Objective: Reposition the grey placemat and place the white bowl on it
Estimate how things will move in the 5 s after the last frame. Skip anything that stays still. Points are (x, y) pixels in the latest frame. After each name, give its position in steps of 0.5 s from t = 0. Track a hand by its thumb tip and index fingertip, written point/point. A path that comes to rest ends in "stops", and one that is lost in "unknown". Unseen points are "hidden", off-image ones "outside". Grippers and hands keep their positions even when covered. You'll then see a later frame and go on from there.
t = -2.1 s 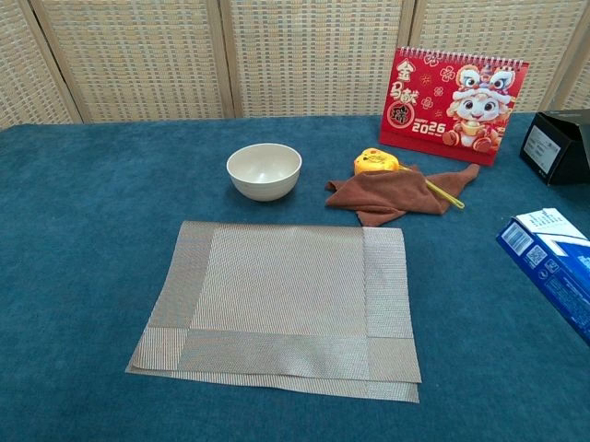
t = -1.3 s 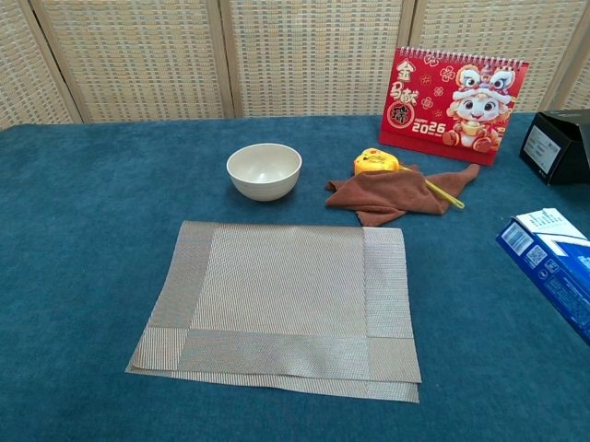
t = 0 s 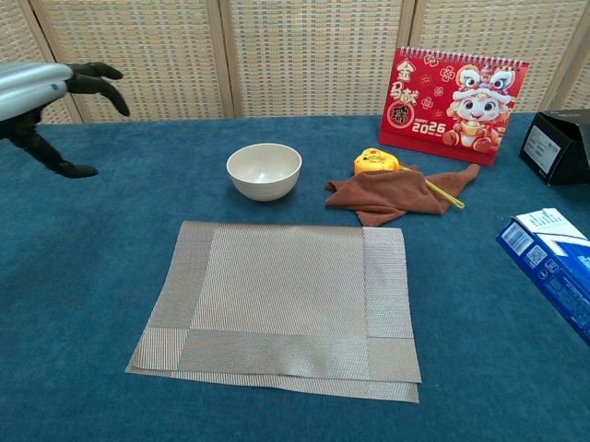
white bowl: (264, 172) (264, 172) (264, 172) (277, 169) (254, 152) (151, 150) (78, 182) (63, 196) stops
left robot hand: (96, 171)/(127, 114) (196, 183)/(221, 146) (241, 203)/(261, 176) (259, 195)/(265, 185) (229, 178)/(233, 170) (128, 178)/(131, 170) (54, 213)/(60, 194) (27, 223)/(44, 172) (47, 239)/(78, 174) (97, 267)/(140, 204) (120, 346)/(188, 249)

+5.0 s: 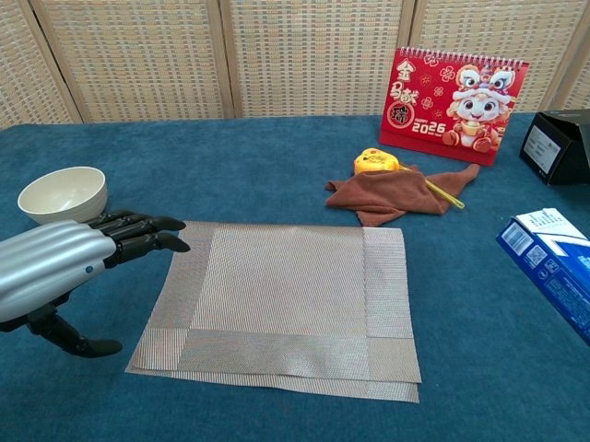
grey placemat: (284, 310) (284, 310) (284, 310) (286, 310) (287, 309) (288, 308) (287, 308) (285, 307) (281, 304) (277, 281) (284, 251)
left robot hand: (120, 346)/(188, 249) (120, 363)/(181, 283) (130, 366)/(185, 291) (142, 360)/(185, 298) (151, 350)/(180, 314) (157, 341)/(174, 325) (155, 326)/(163, 328) (159, 287)/(166, 292) (177, 204)/(184, 206) (190, 138)/(196, 134) (173, 119)/(178, 101)

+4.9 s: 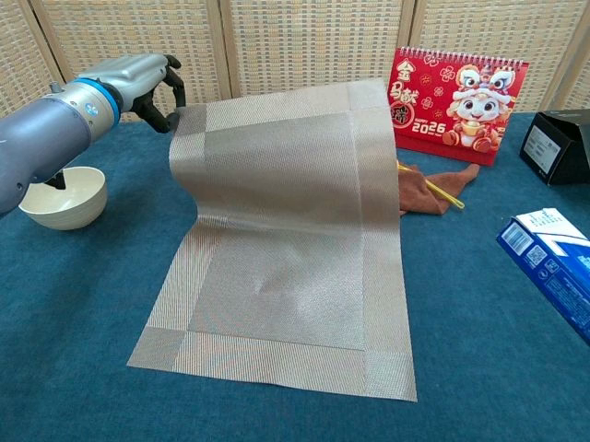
grey placemat: (285, 245) (279, 276) stops
left robot hand: (177, 116)/(182, 110) (155, 133)/(161, 69) (110, 118)/(123, 52) outside outside outside outside outside outside outside outside
right robot hand: outside outside outside outside outside (577, 357)/(478, 217) (459, 395)/(386, 293) (421, 383)/(367, 288) (416, 389)/(362, 287) (401, 382)/(355, 285) (387, 361)/(363, 303)

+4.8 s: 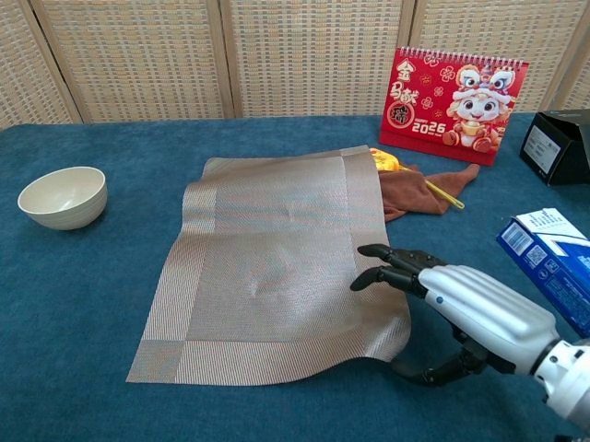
grey placemat: (277, 274) (277, 273) (279, 273) (287, 271) (333, 264) (414, 264) (448, 256) (446, 242) (451, 227) (452, 237) (452, 240)
right robot hand: (390, 365)/(352, 288) (383, 355)/(380, 326) (391, 347)/(392, 330) (409, 328)/(413, 317) (488, 269)/(490, 256) outside outside outside outside outside outside

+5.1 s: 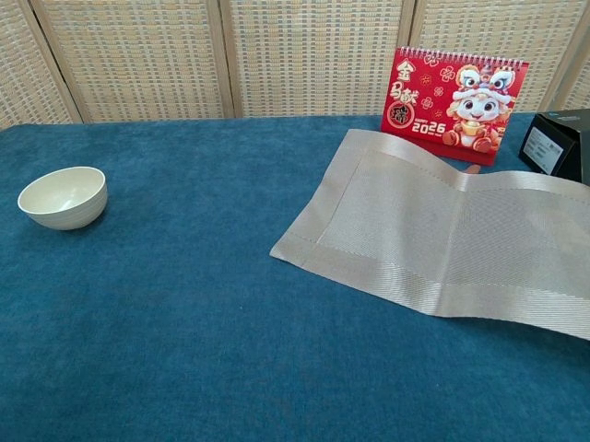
grey placemat: (452, 239) (452, 239) (452, 239) (452, 239) (452, 239) (453, 239) (453, 239) (440, 245) (423, 258) (407, 275) (379, 298)
left robot hand: outside outside (170, 209)/(209, 138) (217, 233)/(257, 167) (266, 256)/(305, 195) (285, 256)/(321, 204) (289, 242)/(312, 216) (291, 204)/(301, 204) (259, 195)/(269, 202) (222, 208)/(233, 216) (193, 250)/(206, 258)

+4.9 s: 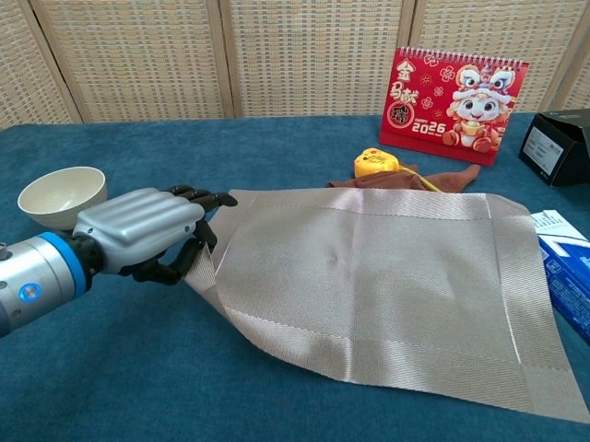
white bowl: (63, 198) (63, 198) (63, 198) (63, 198) (63, 198) (63, 198) (63, 198) (63, 198) (71, 184) (115, 166) (231, 184)
grey placemat: (384, 295) (360, 311) (350, 314) (348, 315) stops
left robot hand: (198, 243)/(210, 251) (174, 275)/(189, 285) (154, 331)/(221, 241) (68, 288)/(121, 201) (0, 253)/(41, 168) outside (14, 217)/(29, 187) (38, 228)/(46, 205) (53, 215)/(56, 200) (94, 200)/(96, 189) (200, 220)/(203, 211)

